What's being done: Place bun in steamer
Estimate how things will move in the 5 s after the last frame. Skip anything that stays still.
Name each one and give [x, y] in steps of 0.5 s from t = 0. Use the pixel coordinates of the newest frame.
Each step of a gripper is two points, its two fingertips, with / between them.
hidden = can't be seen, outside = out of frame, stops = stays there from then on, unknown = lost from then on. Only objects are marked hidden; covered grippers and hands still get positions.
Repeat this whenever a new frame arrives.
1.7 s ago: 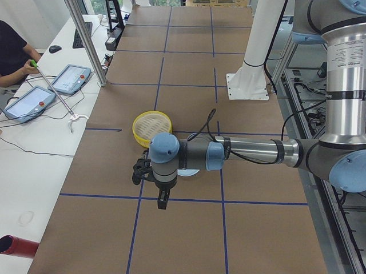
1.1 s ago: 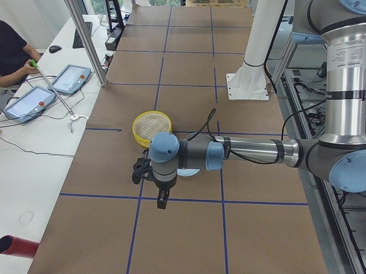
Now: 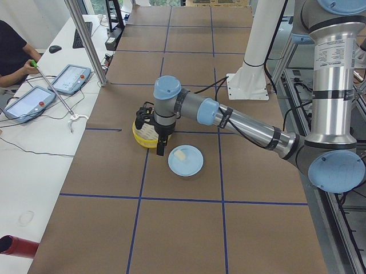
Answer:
black robot gripper: [160, 155]/[162, 147] [162, 151]/[164, 143] [164, 150]/[167, 142] [167, 155]/[169, 147] [170, 159]/[172, 151] [173, 162]/[174, 154] [175, 162]/[177, 154] [176, 161]/[177, 153] [177, 159]/[178, 153] [178, 156]/[179, 151] [179, 151]/[180, 146]

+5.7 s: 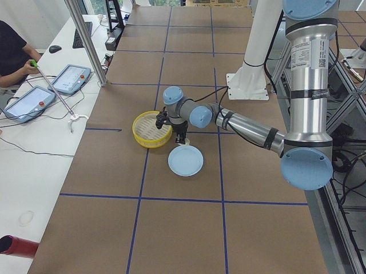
pale cream bun: [184, 141] [163, 122] [148, 110] [149, 116] [151, 123] [152, 127] [152, 128] [152, 128] hidden hidden [152, 128]
black robot gripper: [180, 143]/[181, 139] [161, 124]/[160, 119] [147, 111]/[146, 107] [149, 118]/[147, 114] [150, 124]/[148, 120] [149, 127]/[148, 122] [145, 125]/[147, 119] [134, 125]/[139, 118] [139, 160]/[144, 152] [147, 196]/[151, 187] [154, 205]/[158, 195]

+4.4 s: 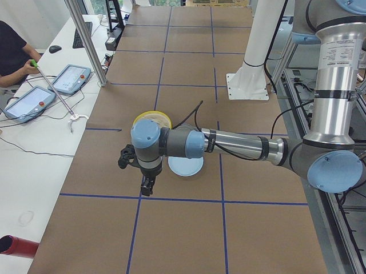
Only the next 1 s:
black robot gripper: [146, 195]/[150, 186] [153, 204]/[157, 194] [158, 213]/[161, 203]

